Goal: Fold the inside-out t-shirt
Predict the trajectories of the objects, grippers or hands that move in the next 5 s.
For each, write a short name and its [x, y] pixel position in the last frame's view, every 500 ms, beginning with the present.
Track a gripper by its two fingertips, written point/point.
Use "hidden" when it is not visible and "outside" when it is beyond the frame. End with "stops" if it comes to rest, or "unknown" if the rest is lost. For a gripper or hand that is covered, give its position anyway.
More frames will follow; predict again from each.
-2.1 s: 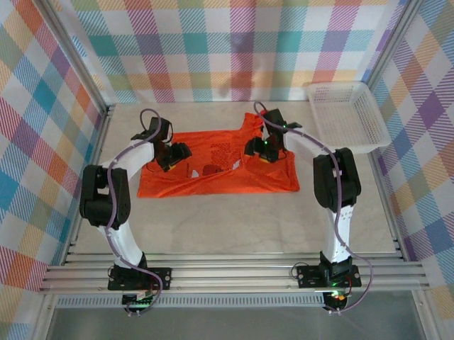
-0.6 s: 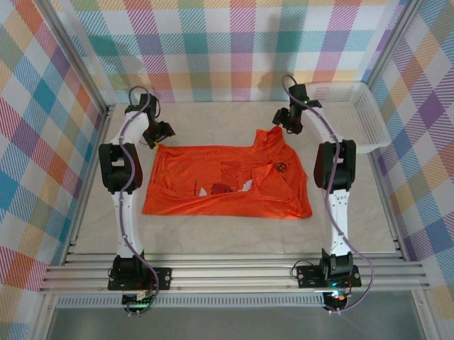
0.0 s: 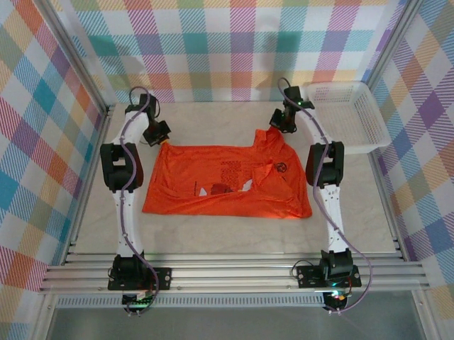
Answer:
robot's left gripper: [164, 141]/[164, 141] [159, 134]/[159, 134] [156, 142]/[156, 142] [153, 164]/[153, 164] [151, 181]/[151, 181] [148, 187]/[156, 182] [160, 169]/[170, 163] [165, 173]/[176, 167] [166, 173]/[176, 167] [167, 172]/[177, 167] [170, 172]/[181, 166]
robot's right gripper: [276, 126]/[276, 126] [282, 109]/[282, 109] [284, 132]/[284, 132] [285, 166]/[285, 166] [292, 192]/[292, 192] [288, 203]/[294, 207] [281, 179]/[288, 183] [273, 176]/[274, 176] [260, 186]/[260, 186] [247, 196]/[251, 196] [244, 192]/[252, 193]

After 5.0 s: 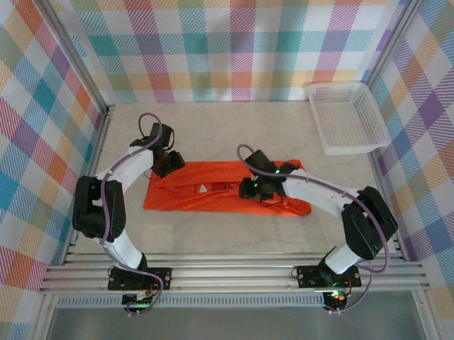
orange t-shirt: [228, 187] [228, 187] [226, 188] [225, 188] [225, 188] [229, 188] [238, 188] [238, 187] [223, 187] [211, 186] [204, 186]
robot's left gripper: [170, 172]/[181, 166] [180, 176]/[190, 171] [175, 175]/[185, 169] [164, 164]/[176, 157] [164, 168]/[175, 161] [167, 168]/[178, 162] [204, 173]/[214, 167] [190, 167]/[200, 161] [178, 169]/[186, 161] [174, 181]/[182, 173] [173, 180]/[180, 172]
robot's right gripper: [243, 193]/[252, 194] [263, 192]/[271, 194] [266, 199]/[285, 204] [289, 180]/[312, 188] [275, 186]/[291, 190] [287, 189]/[288, 189] [307, 183]/[307, 183] [294, 174]/[294, 174] [253, 165]/[253, 165] [213, 168]/[213, 168] [189, 177]/[189, 177]

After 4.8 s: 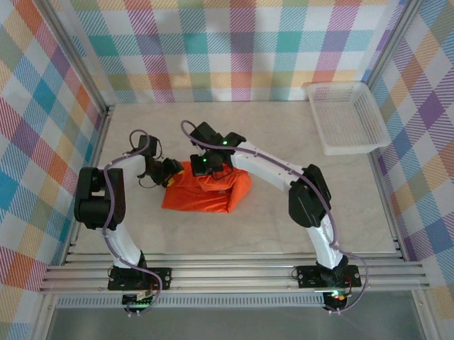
orange t-shirt: [206, 186] [201, 186] [194, 188] [194, 188] [194, 188] [194, 188] [200, 187] [204, 189] [210, 193] [216, 197] [220, 199]
robot's left gripper: [174, 180]/[182, 172] [167, 180]/[174, 172] [157, 171]/[164, 162] [158, 179]/[166, 169] [173, 193]/[181, 184] [169, 185]/[169, 185] [163, 202]/[164, 201] [163, 200]/[175, 189] [189, 175]/[200, 167] [193, 166]/[205, 159] [203, 185]/[213, 179]
robot's right gripper: [196, 172]/[196, 172] [183, 180]/[183, 180] [162, 176]/[168, 176] [186, 172]/[197, 170] [219, 165]/[228, 165] [219, 175]/[227, 176] [230, 181]/[239, 182] [224, 180]/[232, 181] [223, 217]/[232, 217] [238, 175]/[248, 177] [227, 181]/[234, 182]

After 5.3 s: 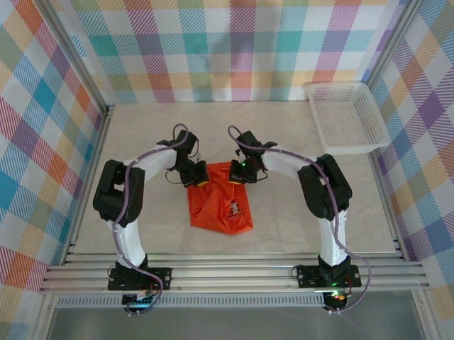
orange t-shirt: [220, 199] [221, 188] [221, 189] [221, 189] [221, 189] [217, 191] stops
robot's left gripper: [207, 183]/[207, 183] [198, 174]/[198, 174] [189, 178]/[202, 172] [203, 190]/[212, 186] [208, 195]/[209, 194] [196, 214]/[196, 214] [194, 216]/[201, 212] [189, 191]/[197, 188] [193, 174]/[197, 173] [194, 159]/[202, 156] [192, 174]/[197, 172]
robot's right gripper: [232, 180]/[232, 180] [240, 154]/[240, 154] [232, 161]/[242, 164] [238, 177]/[245, 180] [231, 182]/[238, 184] [229, 181]/[237, 183] [227, 181]/[236, 184] [225, 196]/[234, 198] [231, 214]/[238, 215] [228, 162]/[238, 165] [229, 166]/[234, 166]

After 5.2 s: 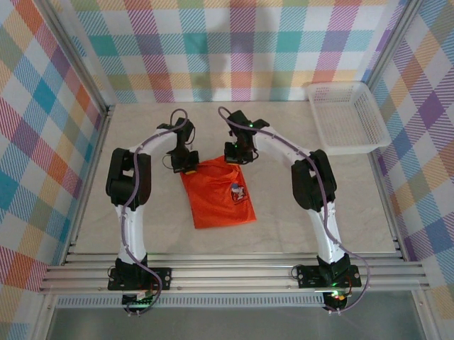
orange t-shirt: [217, 193] [217, 193] [217, 193] [216, 191] [217, 192] [217, 192] [217, 192] [219, 176] [221, 155] [223, 135] [226, 161]
robot's left gripper: [192, 173]/[192, 173] [185, 166]/[186, 166] [186, 168]/[186, 168] [183, 167]/[184, 167] [176, 172]/[189, 166] [184, 192]/[193, 184] [187, 191]/[192, 183] [193, 187]/[197, 182] [212, 161]/[213, 161] [206, 119]/[206, 118] [212, 161]/[213, 161]
robot's right gripper: [231, 162]/[231, 162] [230, 162]/[239, 163] [233, 165]/[233, 165] [230, 155]/[232, 155] [229, 160]/[247, 161] [225, 165]/[241, 167] [223, 163]/[235, 165] [224, 163]/[235, 165] [228, 158]/[229, 158] [239, 113]/[240, 113] [243, 155]/[244, 155]

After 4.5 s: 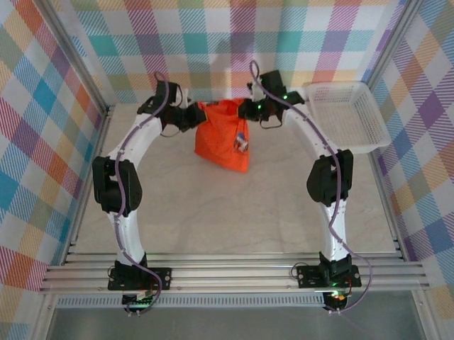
orange t-shirt: [223, 135] [226, 161] [224, 182] [221, 179] [220, 178] [219, 179] [219, 181] [208, 177] [187, 155] [178, 143] [179, 143]
robot's left gripper: [206, 120]/[206, 120] [212, 159]/[213, 159] [208, 184]/[208, 184] [201, 183]/[201, 183] [195, 175]/[204, 172] [205, 175]/[211, 172] [201, 179]/[210, 176] [182, 163]/[199, 154] [153, 164]/[171, 150] [146, 168]/[167, 155] [136, 170]/[162, 165]
robot's right gripper: [239, 115]/[240, 115] [243, 152]/[244, 152] [241, 175]/[242, 175] [241, 170]/[242, 170] [240, 164]/[250, 166] [236, 173]/[238, 174] [237, 182]/[242, 184] [214, 181]/[227, 186] [184, 151]/[194, 157] [176, 138]/[192, 146] [252, 136]/[276, 136]

